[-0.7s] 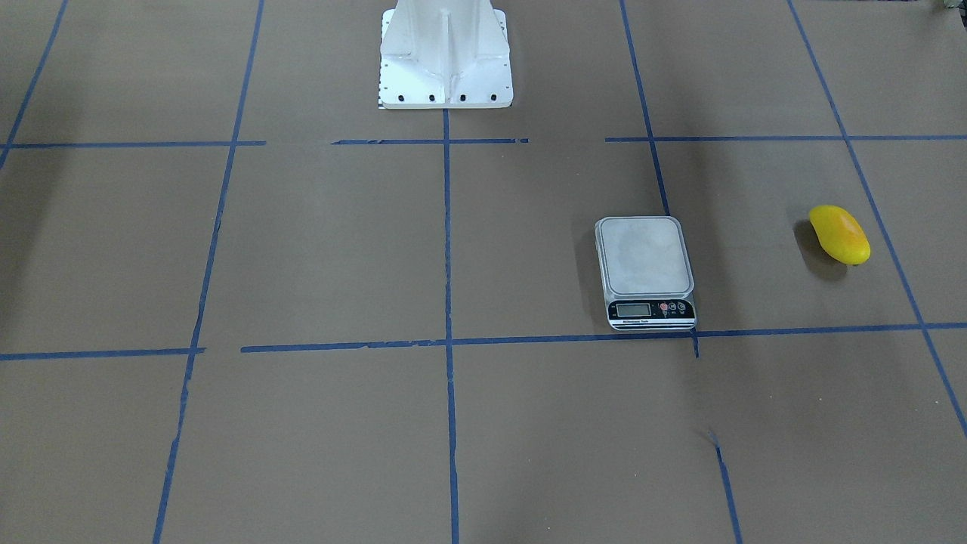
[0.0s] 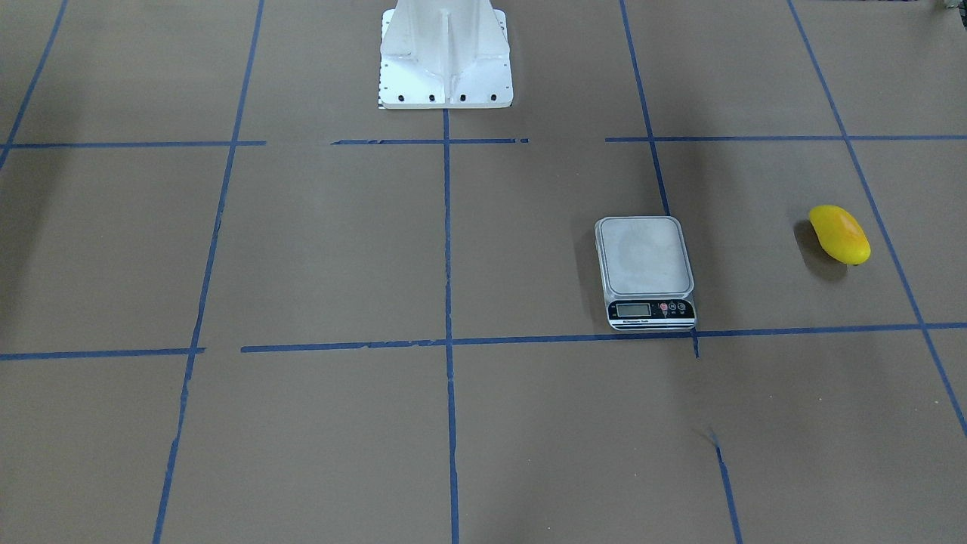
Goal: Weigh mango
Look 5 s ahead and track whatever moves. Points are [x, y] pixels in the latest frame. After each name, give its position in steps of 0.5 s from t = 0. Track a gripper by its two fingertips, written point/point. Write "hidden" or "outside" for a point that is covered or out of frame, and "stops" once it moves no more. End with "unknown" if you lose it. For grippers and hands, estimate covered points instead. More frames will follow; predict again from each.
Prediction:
yellow mango: [840, 234] [840, 234] [840, 234] [840, 234] [840, 234] [820, 234] [795, 234] [761, 237] [708, 244] [656, 251] [648, 251]
robot's left gripper: outside [963, 209]/[912, 211] [903, 220]/[857, 225] [874, 225]/[830, 231] [853, 227]/[811, 232] [833, 229]/[805, 231] [815, 216]/[785, 217] [749, 234]/[717, 236] [676, 247]/[645, 250] [655, 245]/[624, 247] [673, 240]/[623, 243]

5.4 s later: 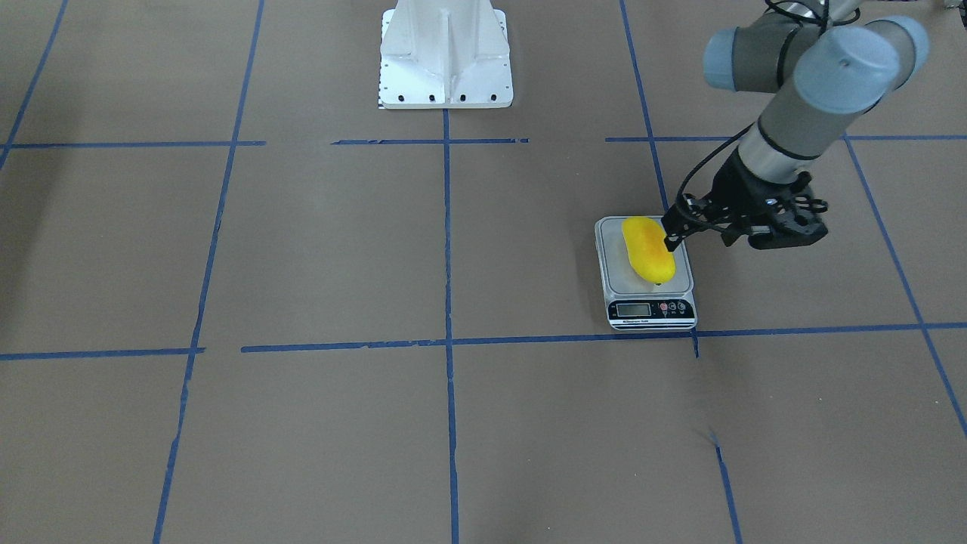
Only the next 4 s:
robot's left gripper: [729, 242]/[676, 246] [888, 233]/[827, 234] outside outside outside outside stops

